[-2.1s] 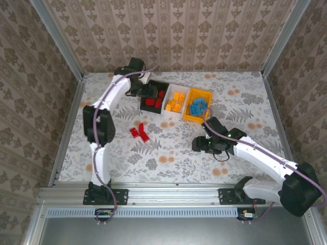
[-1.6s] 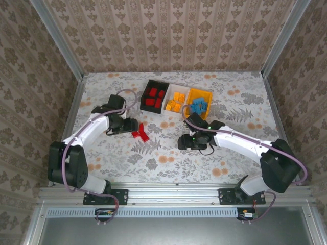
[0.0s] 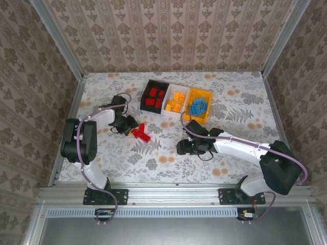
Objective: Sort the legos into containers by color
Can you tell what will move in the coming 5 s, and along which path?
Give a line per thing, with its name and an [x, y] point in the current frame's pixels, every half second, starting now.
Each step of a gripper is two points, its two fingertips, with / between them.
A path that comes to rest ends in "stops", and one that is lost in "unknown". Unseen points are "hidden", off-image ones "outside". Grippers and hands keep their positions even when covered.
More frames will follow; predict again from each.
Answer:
red lego brick: [135, 133] [141, 83] [156, 91] [157, 95] [157, 95] [157, 95] [157, 95] [157, 95] [157, 95] hidden hidden
robot's left gripper: [133, 132]/[137, 128] [137, 82]/[142, 78] [152, 87]/[157, 84] [144, 88]/[157, 82] [109, 109]/[123, 103] [104, 132]/[118, 124] [105, 133]/[118, 125] [105, 133]/[117, 125] [105, 133]/[118, 125] [105, 133]/[118, 125] [109, 134]/[120, 125]
robot's right gripper: [180, 150]/[191, 150] [180, 150]/[191, 150] [185, 150]/[197, 150] [185, 151]/[197, 151] [154, 141]/[165, 137] [140, 146]/[148, 139] [141, 143]/[148, 135] [143, 140]/[152, 133] [145, 139]/[152, 133] [151, 135]/[156, 132] [154, 89]/[159, 91]

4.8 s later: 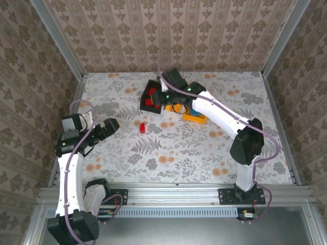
red lego brick: hidden [155, 93] [151, 99] stops
red curved lego brick: [142, 128] [142, 128] [142, 128] hidden hidden [141, 129] [144, 122] [149, 110] [153, 99] [155, 94] [155, 94]
robot's left gripper: [105, 132]/[118, 124] [114, 137]/[124, 128] [118, 137]/[132, 131] [129, 133]/[146, 132] [134, 129]/[147, 130] [138, 128]/[144, 129] [139, 116]/[143, 116] [149, 75]/[153, 75] [150, 88]/[157, 88] [146, 81]/[155, 81] [120, 82]/[137, 80]
robot's right gripper: [154, 100]/[159, 100] [152, 86]/[156, 89] [150, 77]/[158, 82] [169, 86]/[179, 88] [192, 124]/[203, 125] [193, 124]/[204, 125] [194, 123]/[205, 124] [197, 127]/[208, 128] [201, 130]/[213, 131] [201, 130]/[215, 132] [204, 116]/[223, 113]

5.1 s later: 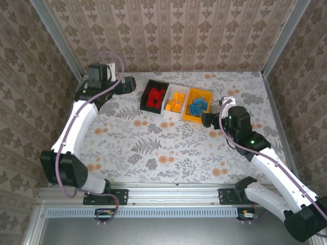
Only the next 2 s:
robot's left gripper: [115, 85]/[133, 82] [98, 98]/[118, 96] [89, 108]/[109, 106] [96, 114]/[114, 114] [100, 117]/[117, 117]
robot's right gripper: [205, 112]/[225, 109] [222, 100]/[241, 100] [219, 108]/[236, 109] [218, 110]/[235, 110] [217, 114]/[234, 114]

